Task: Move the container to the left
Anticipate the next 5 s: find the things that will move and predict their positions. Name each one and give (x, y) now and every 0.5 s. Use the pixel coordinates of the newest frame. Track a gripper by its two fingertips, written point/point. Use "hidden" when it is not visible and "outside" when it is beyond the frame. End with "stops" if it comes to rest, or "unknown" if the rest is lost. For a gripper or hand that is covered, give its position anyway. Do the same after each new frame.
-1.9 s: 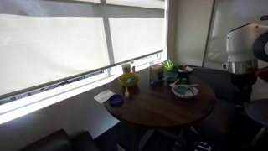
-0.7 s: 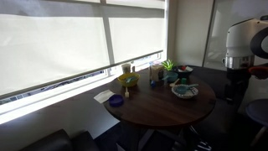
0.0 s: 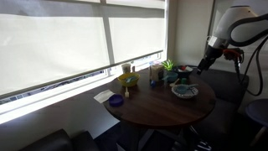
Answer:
gripper: (206, 71)/(199, 75) (204, 68)/(198, 72) (193, 47)/(186, 50) (177, 36)/(169, 37) (177, 37)/(169, 37) (172, 45)/(168, 46) (176, 54)/(175, 59) (177, 55)/(176, 59) (173, 54)/(174, 59) (159, 55)/(161, 60) (161, 60)/(162, 64)

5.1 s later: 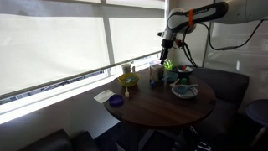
clear plastic jar with dark label: (157, 73) (157, 73) (157, 73) (157, 73) (158, 73) (159, 73) (161, 73) (164, 72) (164, 65) (158, 56) (149, 53)
teal measuring cup: (171, 77) (171, 77) (171, 77) (171, 77) (172, 77) (173, 77) (175, 77) stops
gripper: (161, 60)/(162, 64) (161, 60)/(161, 64) (159, 63)/(159, 67) (161, 65)/(163, 69) (161, 65)/(164, 70) (162, 69)/(163, 71) (163, 71)/(163, 71) (164, 70)/(165, 70) (165, 63)/(165, 64) (159, 55)/(159, 55) (150, 50)/(150, 51)

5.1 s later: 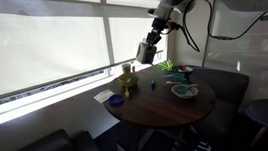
clear plastic jar with dark label: (146, 52) (145, 57) (145, 65) (146, 68) (152, 70) (165, 79) (164, 86) (163, 89) (161, 90) (156, 89) (152, 87)
gripper: (149, 50)/(150, 50) (149, 54)/(149, 55) (149, 62)/(150, 63) (149, 64)/(150, 64) (155, 65)/(156, 65) (165, 75)/(165, 75) (160, 84)/(160, 84) (159, 86)/(159, 87) (158, 90)/(158, 91) (153, 87)/(152, 88) (148, 85)/(148, 86)

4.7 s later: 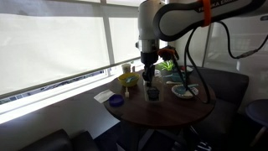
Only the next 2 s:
clear plastic jar with dark label: (154, 87) (150, 88) (147, 91) (146, 92) (145, 93)
gripper: (150, 86)/(149, 86) (146, 86)/(146, 87) (143, 90)/(143, 91) (142, 85)/(139, 89) (144, 72)/(138, 79)

